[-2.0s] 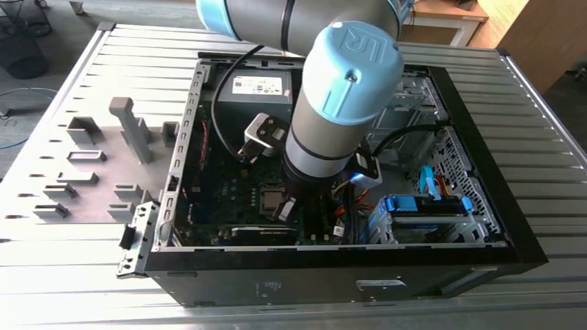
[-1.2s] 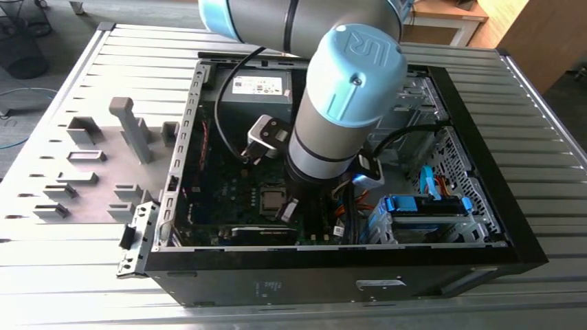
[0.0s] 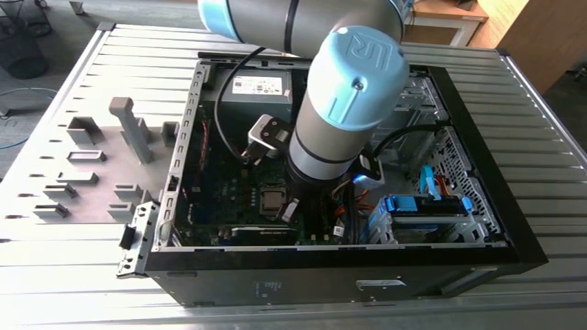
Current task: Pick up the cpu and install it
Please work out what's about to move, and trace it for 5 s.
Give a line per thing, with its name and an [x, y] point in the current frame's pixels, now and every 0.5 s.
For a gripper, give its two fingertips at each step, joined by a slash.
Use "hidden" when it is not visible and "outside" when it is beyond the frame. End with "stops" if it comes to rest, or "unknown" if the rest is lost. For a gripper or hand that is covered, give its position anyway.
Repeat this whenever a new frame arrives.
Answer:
gripper: [299, 209]/[299, 209] [297, 208]/[297, 208] [297, 205]/[297, 205] [298, 199]/[298, 199] [299, 192]/[299, 192] [300, 187]/[300, 187] [298, 184]/[298, 184] [289, 181]/[289, 181] [279, 181]/[279, 182] stops

